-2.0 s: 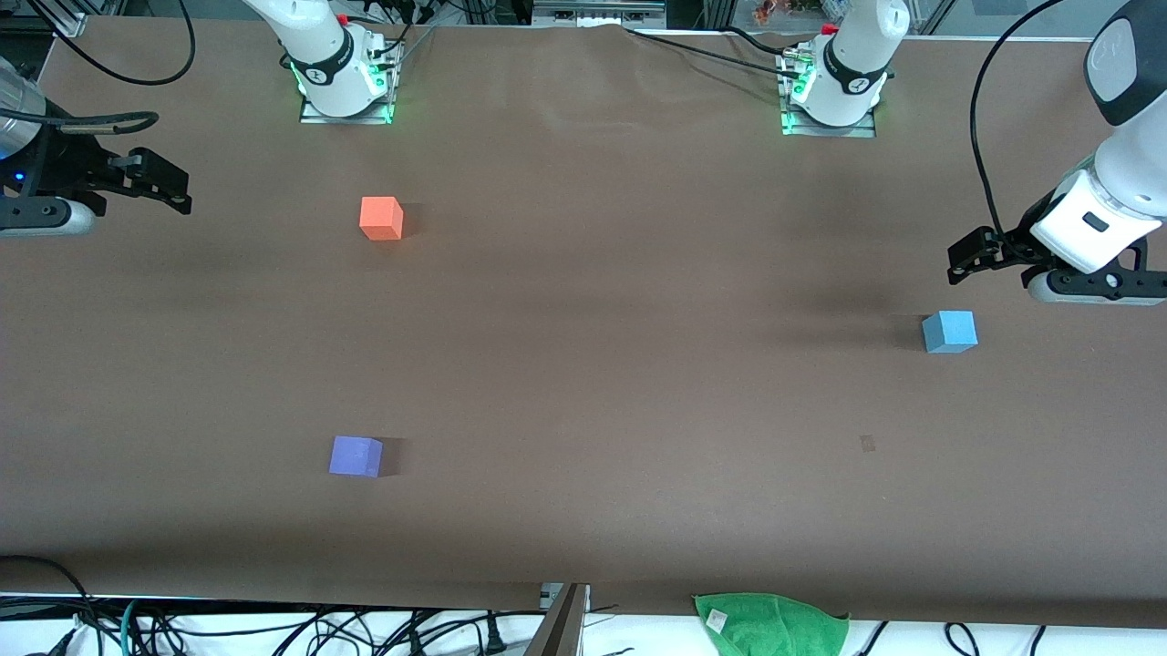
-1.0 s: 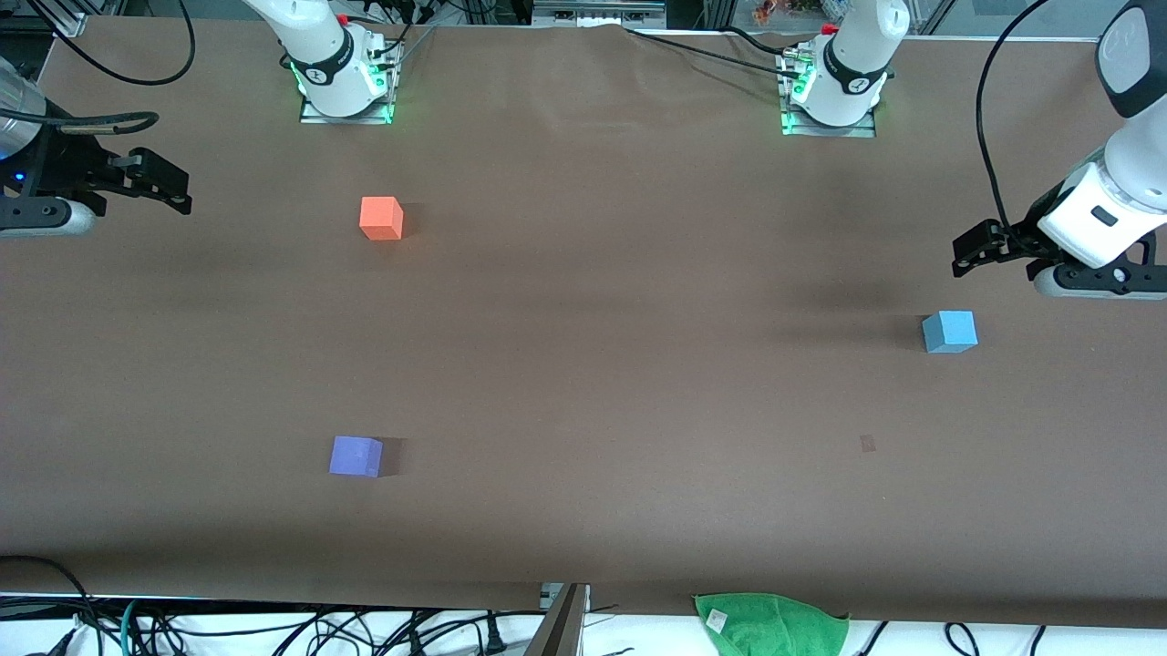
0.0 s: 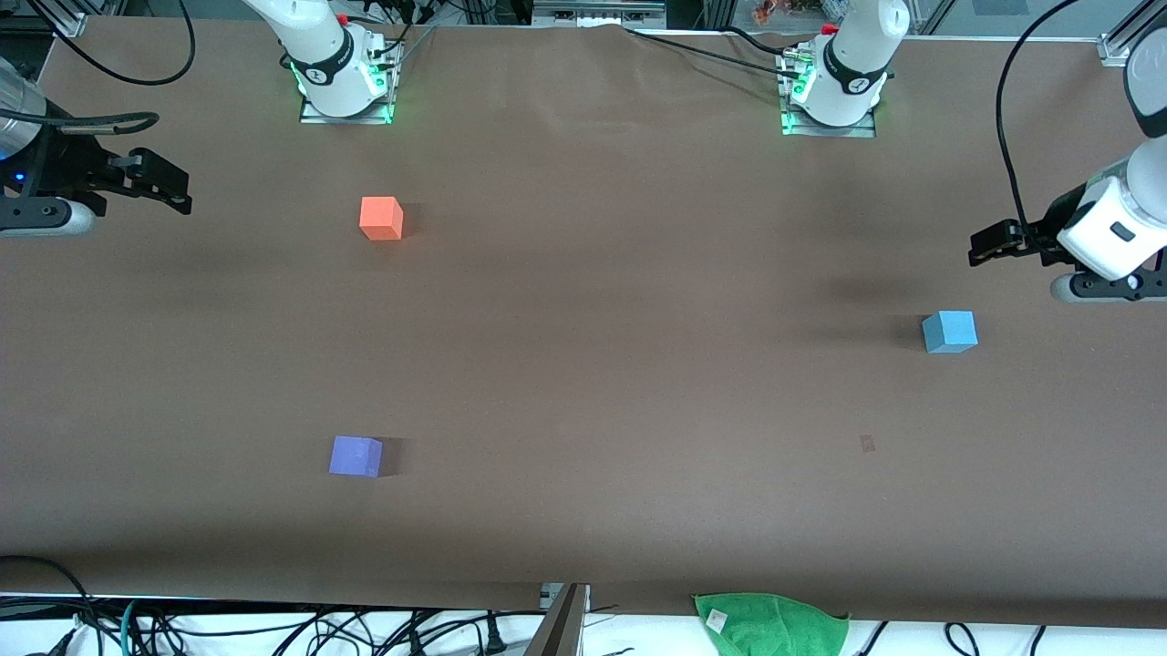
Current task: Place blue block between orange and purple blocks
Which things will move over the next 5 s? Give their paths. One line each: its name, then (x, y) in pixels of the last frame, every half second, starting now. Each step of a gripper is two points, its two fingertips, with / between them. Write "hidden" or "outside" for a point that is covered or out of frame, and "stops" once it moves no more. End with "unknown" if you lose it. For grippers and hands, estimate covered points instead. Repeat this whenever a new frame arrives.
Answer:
light blue block: (950, 332) (950, 332) (950, 332) (950, 335) (950, 337) hidden hidden hidden (591, 328) stops
robot's left gripper: (974, 259)/(1041, 258) (983, 282)/(1042, 281) (940, 320)/(990, 323) (929, 326)/(975, 330) (935, 332)/(965, 336) (884, 315)/(915, 327) (683, 310)/(713, 315) (579, 323)/(606, 323) (568, 326)/(614, 325) (626, 303)/(683, 297) (782, 312)/(845, 300)
robot's right gripper: (107, 208)/(185, 207) (107, 208)/(185, 207) (107, 208)/(185, 207) (107, 208)/(185, 207) (107, 208)/(185, 207) (108, 208)/(185, 207) (107, 208)/(185, 207) (110, 211)/(187, 210) (111, 212)/(188, 211) (153, 242)/(226, 238) (303, 277)/(369, 275)

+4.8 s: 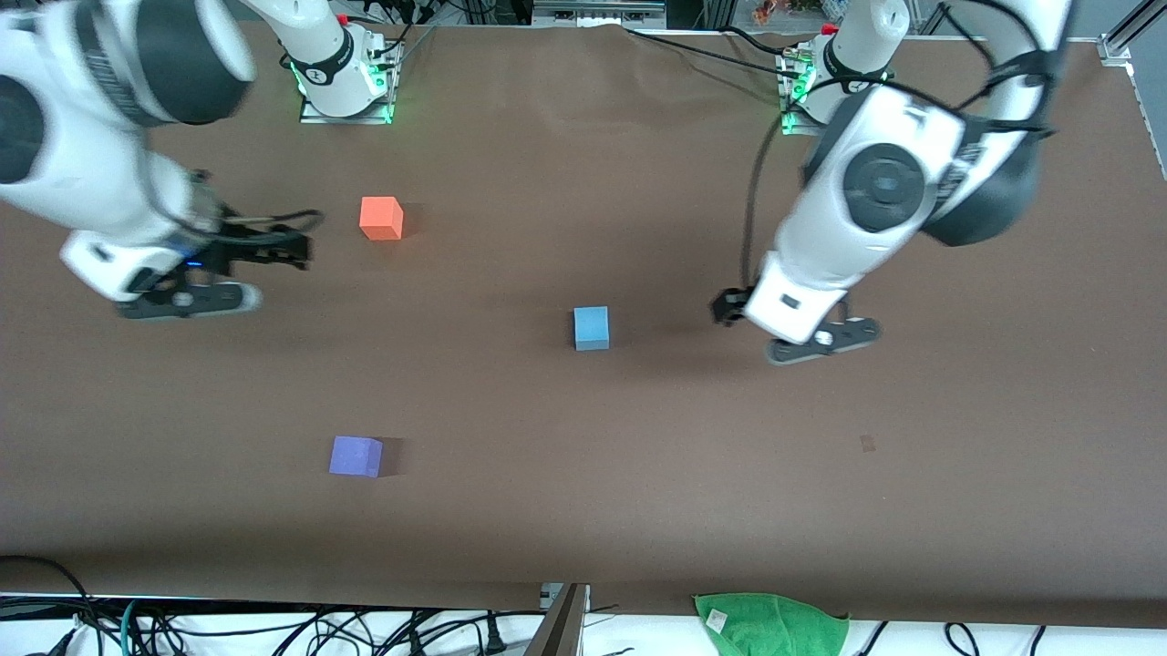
light blue block: (591, 328) (591, 328) (591, 328) (591, 328) (591, 328) (591, 328) (549, 331) (506, 335) (430, 345) (355, 349) (363, 334)
robot's left gripper: (730, 318)/(790, 305) (872, 300)/(942, 297) (990, 249)/(1067, 253) (974, 240)/(1051, 245) stops
robot's right gripper: (234, 269)/(302, 264) (416, 295)/(476, 299) (525, 310)/(578, 312) (559, 321)/(608, 322) (564, 322)/(612, 322) (565, 325)/(612, 324) (578, 329)/(607, 328) (550, 337)/(581, 338) (394, 341)/(427, 342) (336, 342)/(367, 344) (348, 328)/(376, 330)

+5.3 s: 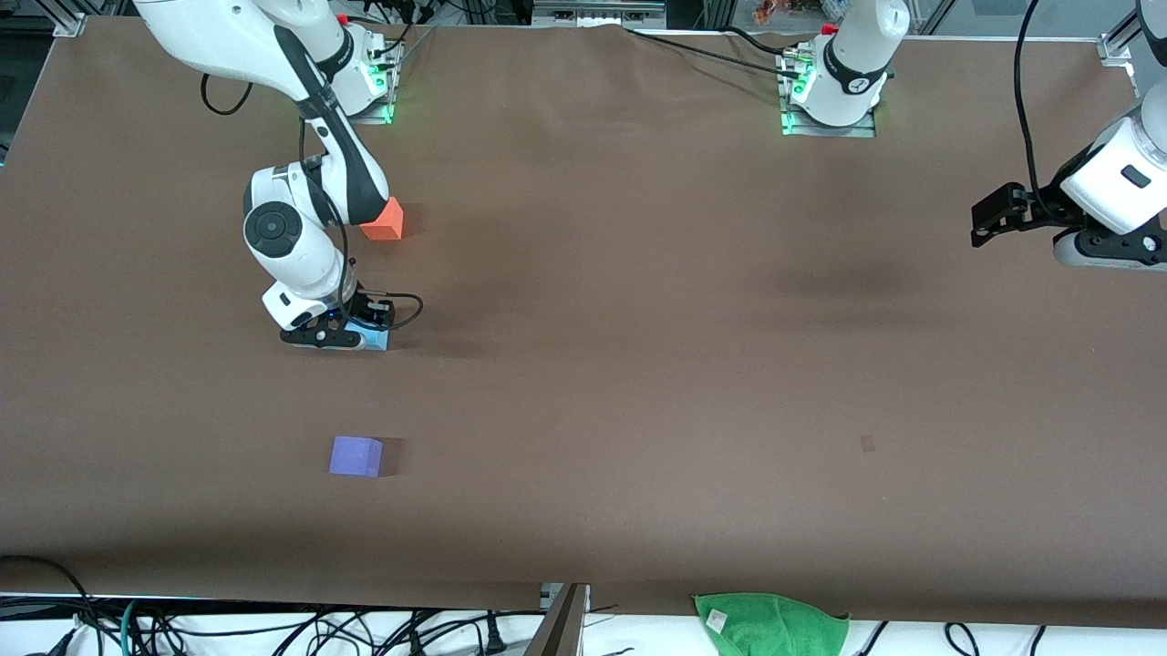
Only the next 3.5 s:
robot's right gripper: (352, 326)/(380, 328) (350, 327)/(386, 329) (293, 325)/(350, 321) (209, 296)/(278, 288) (171, 246)/(245, 240) (151, 214)/(226, 208) (125, 184)/(202, 179) (129, 188)/(205, 183)

